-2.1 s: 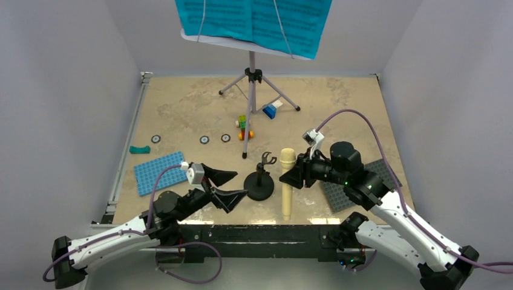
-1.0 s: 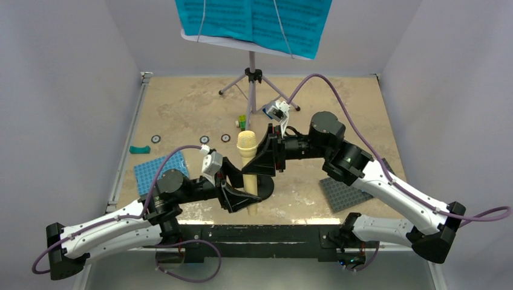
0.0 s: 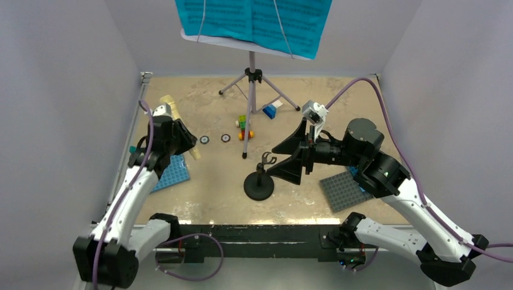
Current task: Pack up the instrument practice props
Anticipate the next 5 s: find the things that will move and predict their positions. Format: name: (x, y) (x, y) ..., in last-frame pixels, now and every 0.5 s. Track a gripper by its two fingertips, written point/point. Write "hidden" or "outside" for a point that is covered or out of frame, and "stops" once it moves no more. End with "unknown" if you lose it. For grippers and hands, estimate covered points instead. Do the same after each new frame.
black round-base microphone stand: (261, 179) (261, 179) (261, 179) (261, 179) (261, 179) (261, 179) (261, 179) (260, 179) (256, 177) (242, 169) (214, 161)
robot's left gripper: (188, 141)/(195, 138) (187, 132)/(193, 128) (182, 141)/(188, 137) (180, 144)/(188, 138) (173, 141)/(190, 130) (194, 133)/(212, 123) (198, 150)/(215, 142) (198, 156)/(215, 148) (198, 159)/(214, 151) (182, 155)/(198, 147) (165, 169)/(182, 160)
robot's right gripper: (267, 170)/(272, 150) (276, 183)/(281, 161) (275, 182)/(281, 161) (276, 180)/(283, 159) (277, 177)/(287, 157) (272, 181)/(286, 167) (262, 185)/(278, 170) (256, 178)/(269, 167) (254, 171)/(258, 168) (236, 164)/(239, 160) (206, 155)/(209, 151)

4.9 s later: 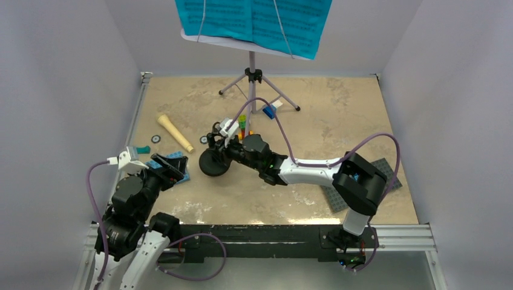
black round-base microphone stand: (215, 155) (209, 182) (191, 194) (180, 190) stops
tripod music stand: (252, 66) (252, 66) (252, 66) (252, 66) (252, 66) (252, 66) (252, 66) (252, 66) (253, 66) (258, 72) (260, 78)
blue sheet of music: (290, 26) (290, 26) (290, 26) (290, 26) (290, 26) (290, 26) (290, 26) (290, 26) (291, 26) (300, 30) (306, 34)
blue sheet of music: (216, 19) (216, 19) (216, 19) (216, 19) (216, 19) (216, 19) (216, 19) (216, 19) (216, 20) (220, 24) (221, 28)
robot's left gripper: (170, 165)/(186, 156) (162, 170)/(178, 161) (158, 174)/(174, 164) (153, 175)/(169, 164) (152, 173)/(168, 163) (179, 147)/(197, 142) (199, 144)/(214, 140) (200, 143)/(216, 140) (203, 148)/(218, 144) (206, 148)/(221, 144) (208, 147)/(222, 143)
robot's right gripper: (207, 149)/(210, 145) (201, 175)/(203, 170) (182, 191)/(184, 186) (168, 187)/(170, 182) (179, 194)/(187, 174) (238, 147)/(255, 135) (243, 110)/(257, 108) (241, 103)/(250, 101) (246, 105)/(248, 105) (252, 113)/(254, 113) (253, 123)/(256, 122)

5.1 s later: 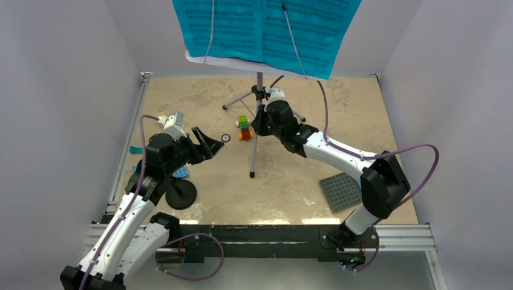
blue sheet of music: (221, 29) (216, 32) stops
robot's left gripper: (208, 147)/(223, 143) (209, 148)/(223, 144) (210, 146)/(224, 142) (213, 122)/(227, 125) (219, 98)/(238, 111) (228, 78)/(241, 96) (249, 72)/(262, 85) (269, 64)/(283, 74) (271, 58)/(286, 66) (277, 56)/(293, 64) (278, 56)/(294, 64)
robot's right gripper: (253, 124)/(255, 124) (248, 132)/(250, 132) (249, 146)/(261, 144) (295, 140)/(311, 138) (328, 122)/(345, 118) (334, 91)/(353, 83) (326, 83)/(341, 78) (325, 75)/(335, 71) (328, 67)/(332, 65) (330, 65)/(330, 65) (328, 68)/(342, 63)

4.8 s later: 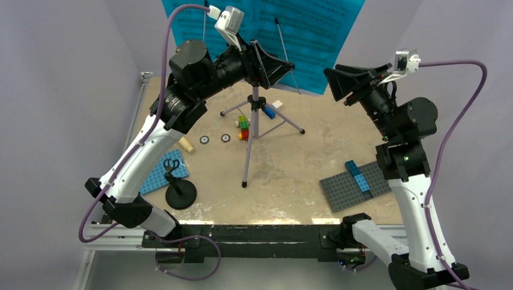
blue sheet of music: (304, 42) (304, 42) (304, 42) (304, 42) (304, 42) (304, 41) (305, 41) (307, 40) (326, 40) (364, 92) (360, 124)
robot's left gripper: (278, 56)/(293, 63) (279, 56)/(294, 63) (279, 56)/(294, 63) (279, 56)/(294, 63) (270, 54)/(286, 61) (273, 40)/(288, 47) (285, 44)/(291, 47) (290, 46)/(290, 46) (287, 48)/(287, 48) (285, 49)/(285, 49) (273, 55)/(288, 65)
robot's right gripper: (327, 68)/(337, 64) (333, 60)/(347, 54) (337, 42)/(347, 36) (337, 31)/(338, 30) (338, 30)/(338, 30) (339, 30)/(339, 30) (338, 31)/(338, 31) (340, 31)/(340, 31) (359, 32)/(359, 32) (417, 82)/(417, 82) (392, 106)/(392, 106)

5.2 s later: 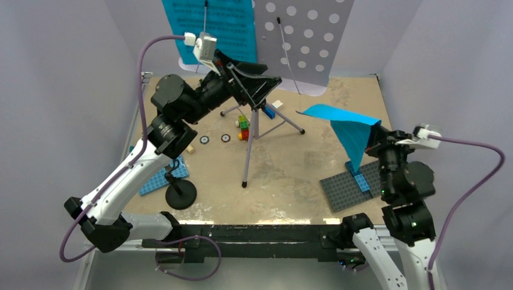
blue sheet of music: (347, 130) (328, 123) (327, 118) (328, 113) (336, 109) (333, 113) stops
robot's left gripper: (266, 65)/(279, 76) (244, 107)/(257, 113) (213, 134)/(226, 136) (220, 152)/(236, 151) (221, 155)/(237, 153) (221, 157)/(238, 155) (209, 144)/(227, 143) (183, 127)/(205, 130) (169, 89)/(196, 99) (161, 66)/(193, 77) (163, 66)/(195, 76)
robot's right gripper: (374, 121)/(374, 121) (346, 120)/(346, 120) (352, 62)/(352, 62) (342, 111)/(342, 111) (357, 110)/(357, 110) (354, 98)/(365, 107) (336, 89)/(349, 94) (299, 135)/(312, 129) (250, 116)/(272, 101) (241, 61)/(274, 54) (227, 72)/(256, 69)

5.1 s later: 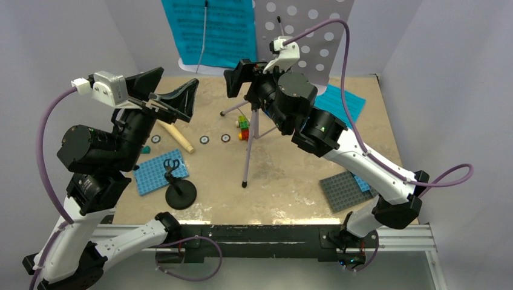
robot's left gripper: (164, 66)/(196, 77) (157, 67)/(190, 77) (160, 68)/(192, 78) (163, 68)/(195, 79) (175, 63)/(207, 73) (175, 57)/(209, 68) (179, 35)/(205, 42) (184, 29)/(211, 38) (198, 26)/(218, 33) (206, 27)/(206, 27) (195, 31)/(195, 31)
robot's right gripper: (227, 70)/(256, 68) (231, 67)/(260, 68) (224, 63)/(253, 64) (233, 60)/(247, 61) (235, 56)/(246, 56) (242, 46)/(242, 46) (241, 46)/(241, 46) (238, 49)/(238, 49) (239, 51)/(239, 51) (239, 51)/(239, 51) (246, 50)/(246, 50)

